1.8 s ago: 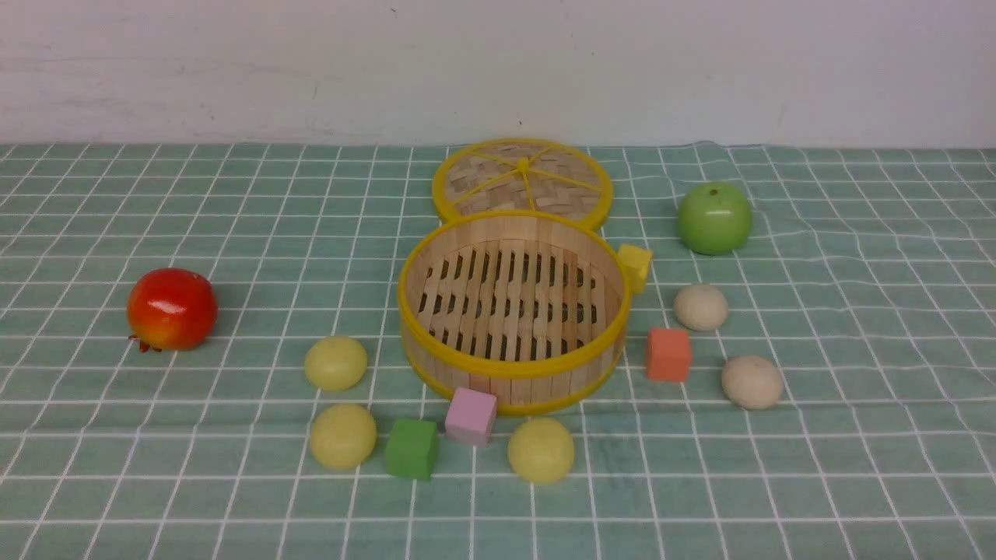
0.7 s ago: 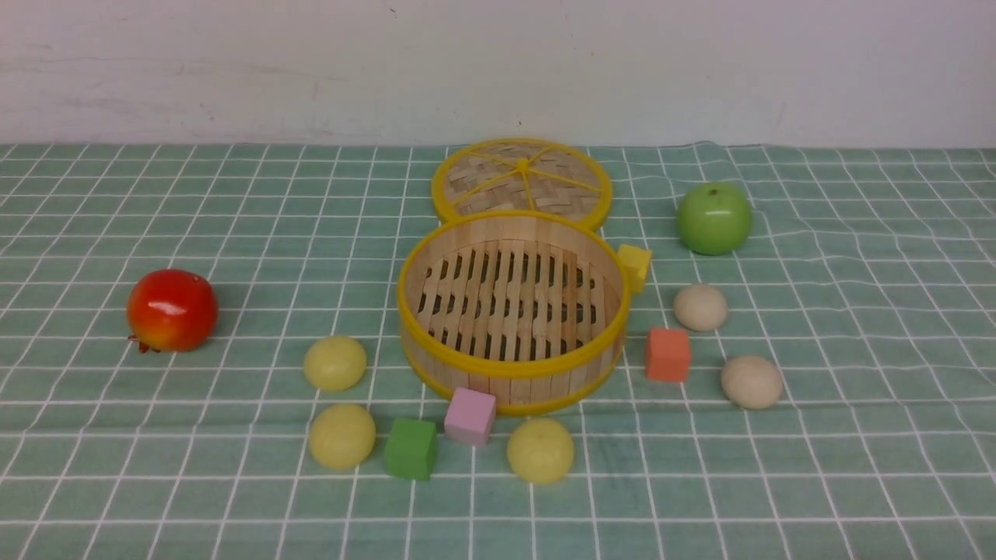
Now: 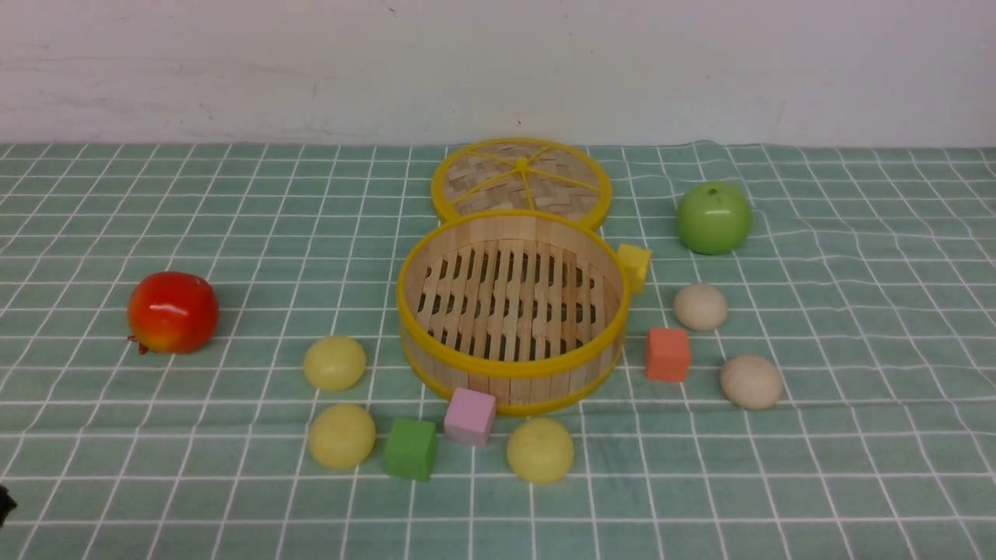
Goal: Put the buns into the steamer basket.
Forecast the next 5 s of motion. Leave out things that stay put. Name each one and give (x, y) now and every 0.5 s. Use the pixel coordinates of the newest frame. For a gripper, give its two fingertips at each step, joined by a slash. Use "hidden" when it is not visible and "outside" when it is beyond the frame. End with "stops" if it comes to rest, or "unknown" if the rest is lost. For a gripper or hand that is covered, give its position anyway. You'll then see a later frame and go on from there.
yellow bun: (342, 436) (342, 436) (342, 436) (342, 436) (346, 436) (406, 387) (467, 338) (477, 331) stops
yellow bun: (335, 362) (335, 362) (335, 362) hidden hidden hidden (335, 362) (335, 362) (335, 362) (335, 351) (385, 309)
robot's left gripper: outside (168, 451)/(168, 451) (321, 404)/(321, 404) (322, 401)/(352, 404) (334, 412)/(358, 415) (404, 303)/(405, 303) (474, 315)/(487, 315) (387, 254)/(427, 255) (335, 328)/(360, 331) (331, 345)/(355, 350) (394, 214)/(395, 214)

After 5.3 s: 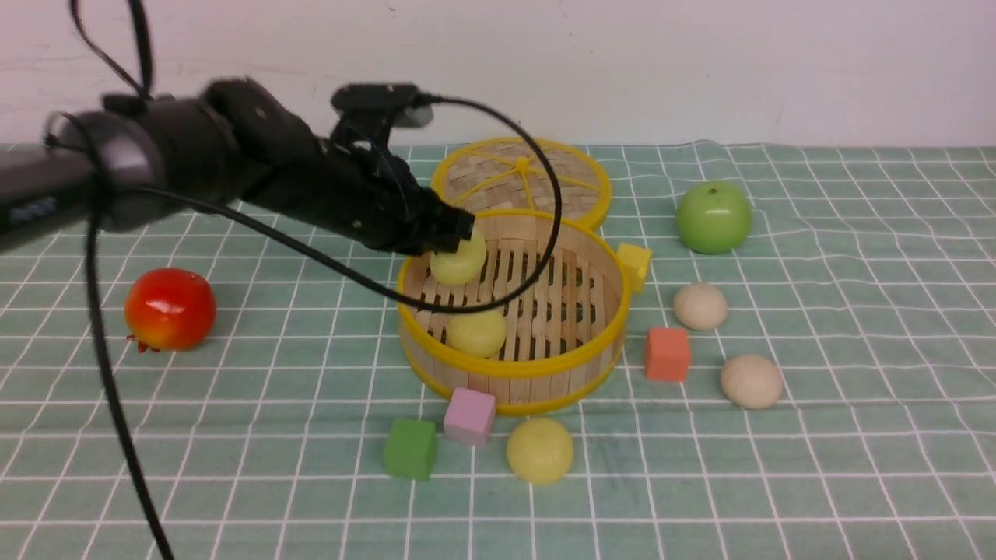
yellow bun: (458, 258) (451, 291) hidden hidden hidden (458, 291) stops
yellow bun: (540, 450) (540, 450) (540, 450) (540, 450) (544, 440) (549, 348) (504, 246) (505, 257) stops
robot's left gripper: (450, 232)/(450, 232) (421, 255)/(448, 258) (523, 347)/(524, 347) (551, 406)/(584, 424) (552, 430)/(573, 443) (583, 262)/(583, 262) (520, 221)/(520, 222) (502, 217)/(531, 228) (416, 12)/(416, 12) (158, 294)/(158, 294) (80, 421)/(80, 421)

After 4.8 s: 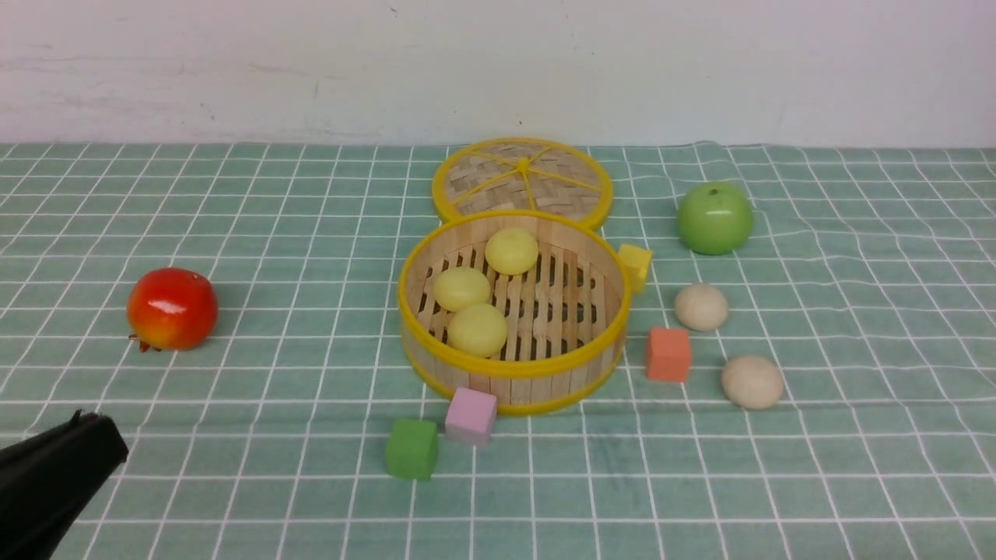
white bun: (752, 381) (752, 381) (752, 381) (752, 381) (752, 381) (751, 382) (749, 383) (742, 372) (736, 361) (621, 290) (577, 283)
robot's left gripper: (75, 410)/(75, 410) (82, 425)/(82, 425) stops
robot's right gripper: outside outside outside (841, 374)/(868, 366) (748, 362)/(780, 358) (728, 374)/(757, 372) (727, 366)/(757, 363) (722, 376)/(754, 371) (742, 364)/(743, 364) (604, 245)/(606, 244) (566, 267)/(572, 265)

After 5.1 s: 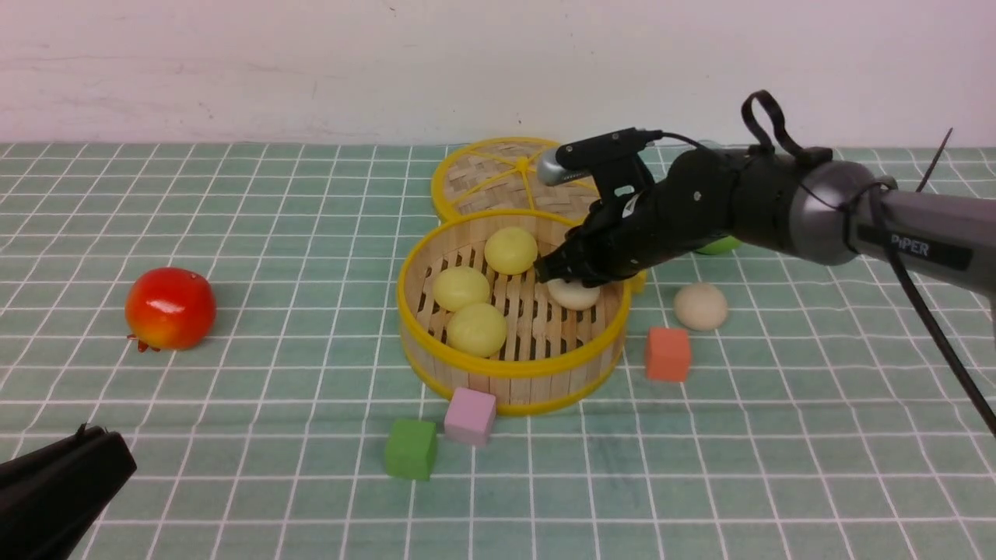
white bun: (700, 306) (700, 306) (700, 306) (699, 305) (716, 250) (565, 309) (542, 323) stops
robot's right gripper: (563, 269)/(574, 265) (647, 208)/(691, 192) (691, 270)/(725, 266) (685, 290)/(708, 288) (697, 226)/(699, 225) (546, 289)/(548, 289) (527, 301)/(531, 301) (530, 274)/(570, 266) (829, 302)/(840, 300) outside outside

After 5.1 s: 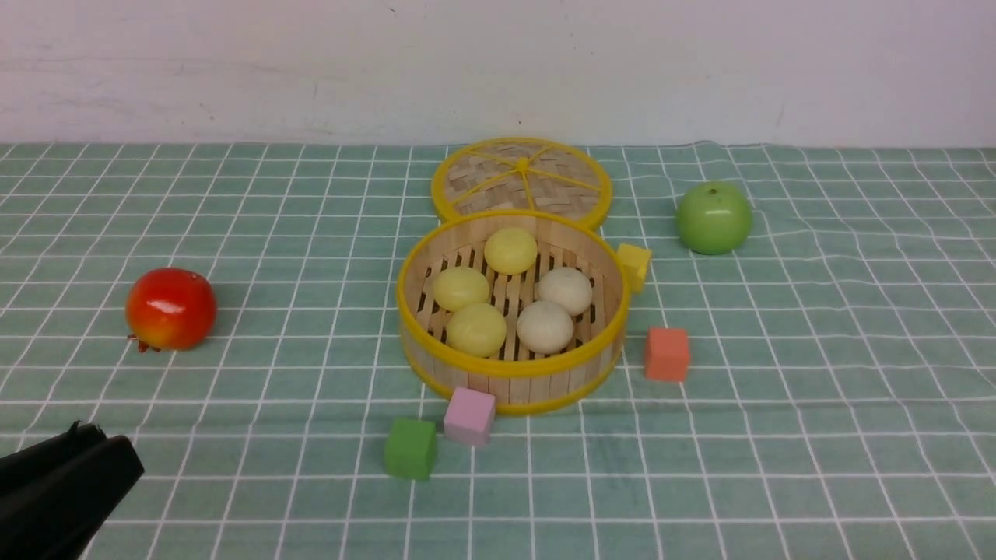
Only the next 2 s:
robot's left gripper: (70, 422)/(96, 430) (77, 433)/(104, 441) (74, 429)/(103, 439) outside outside

